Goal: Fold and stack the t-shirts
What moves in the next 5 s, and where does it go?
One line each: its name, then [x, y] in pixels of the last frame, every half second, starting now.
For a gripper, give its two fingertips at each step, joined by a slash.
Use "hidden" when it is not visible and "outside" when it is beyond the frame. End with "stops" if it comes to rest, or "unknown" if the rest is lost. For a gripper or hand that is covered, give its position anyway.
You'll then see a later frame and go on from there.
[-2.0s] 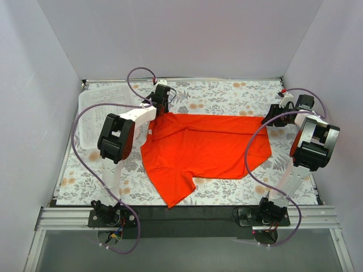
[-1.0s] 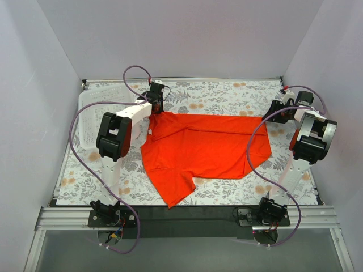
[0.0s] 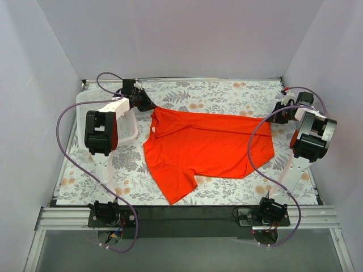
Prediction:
robot's left gripper: [155, 108]/[157, 107] [154, 109]/[156, 107] [148, 97]/[153, 94] [154, 105]/[159, 104] [154, 109]/[159, 109] [158, 114]/[161, 113] [152, 114]/[155, 114] [151, 109]/[157, 107] [161, 106]/[167, 104] [163, 110]/[165, 110] [157, 117]/[159, 117]

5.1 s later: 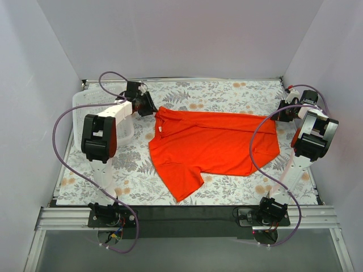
robot's left gripper: [153, 113]/[158, 111] [157, 103]/[162, 100] [159, 108]/[164, 106] [157, 111]/[158, 110] [151, 105]/[154, 104] [150, 104]/[156, 100] [176, 120]/[183, 121] [145, 119]/[161, 121] [137, 126]/[154, 128] stops
robot's right gripper: [272, 119]/[273, 119] [272, 119]/[273, 119] [272, 119]/[273, 119] [272, 119]/[273, 119] [272, 119]/[273, 119] [272, 119]/[274, 119] [267, 117]/[281, 115] [228, 124]/[235, 110] [187, 119]/[191, 114] [184, 119]/[189, 115] [184, 120]/[188, 116]

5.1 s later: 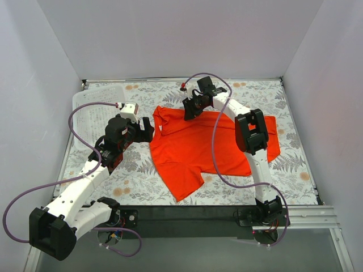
robot's left gripper: [137, 126]/[154, 128] [137, 126]/[154, 128] [137, 126]/[154, 128] [143, 129]/[158, 132] [154, 122]/[163, 118] [159, 115]/[165, 111] [159, 111]/[162, 109] [156, 109]/[159, 107] [155, 104]/[158, 101] [153, 102]/[160, 99] [140, 130]/[152, 131]
robot's right gripper: [184, 120]/[188, 117] [186, 122]/[186, 121] [187, 128]/[188, 127] [192, 141]/[194, 133] [234, 117]/[241, 114] [258, 120]/[265, 119] [264, 124]/[271, 125] [266, 125]/[272, 126] [268, 125]/[273, 126] [269, 124]/[280, 119] [256, 157]/[262, 151]

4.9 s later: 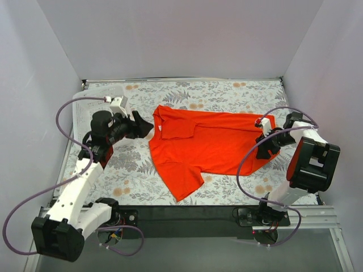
robot's left gripper: [141, 124]/[153, 125] [135, 138]/[148, 138] [135, 137]/[148, 137] [135, 137]/[148, 137] [135, 137]/[148, 138] [135, 137]/[148, 138] [135, 137]/[148, 138] [135, 137]/[148, 138] [137, 138]/[150, 138] [151, 147]/[160, 145] [163, 195]/[174, 189]
robot's right gripper: [256, 157]/[262, 151] [255, 151]/[262, 145] [258, 149]/[258, 148] [260, 149]/[264, 145] [255, 154]/[259, 150] [258, 150]/[260, 148] [254, 152]/[258, 148] [260, 148]/[262, 147] [270, 174]/[274, 169] [266, 170]/[273, 159] [251, 171]/[257, 161]

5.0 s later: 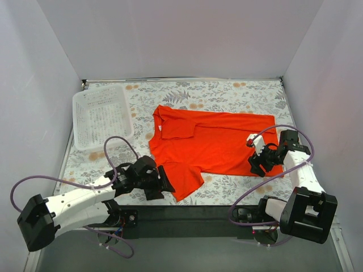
orange-red t-shirt: [208, 146] [208, 146] [208, 146] [208, 146] [208, 146] [209, 145] [211, 141] [212, 136] [213, 133] stops
robot's left gripper: [164, 197]/[175, 191] [172, 200]/[181, 197] [177, 195]/[179, 194] [177, 193]/[179, 192] [179, 193]/[181, 193] [183, 184]/[185, 183] [180, 146]/[181, 144] [178, 129]/[179, 127] [173, 119]/[175, 117] [171, 117]/[173, 116] [173, 115]/[174, 114]
robot's right gripper: [251, 171]/[257, 161] [251, 171]/[257, 161] [256, 172]/[263, 161] [279, 178]/[286, 169] [279, 179]/[282, 173] [279, 173]/[280, 172] [277, 162]/[277, 161] [277, 152]/[277, 151] [274, 145]/[275, 145] [274, 140]/[275, 139] [277, 137]/[278, 137]

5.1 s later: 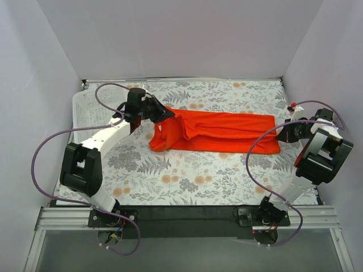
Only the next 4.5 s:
orange-red t-shirt: [213, 131] [213, 134] [214, 136] [213, 135] [213, 136] [214, 139] [215, 143] [215, 141] [215, 137] [215, 136]
robot's left gripper: [173, 115]/[175, 113] [169, 131]/[170, 130] [168, 148]/[169, 146] [173, 133]/[174, 131] [174, 133]/[175, 132] [169, 157]/[171, 156] [168, 160]/[169, 159] [174, 140]/[176, 139] [178, 123]/[179, 122] [177, 119]/[178, 118]
robot's right gripper: [276, 138]/[277, 138] [279, 154]/[279, 153] [277, 163]/[278, 162] [279, 150]/[279, 149] [277, 154]/[278, 154] [280, 169]/[281, 168] [283, 174]/[284, 173] [279, 167]/[280, 167] [278, 158]/[279, 157] [278, 153]/[279, 152]

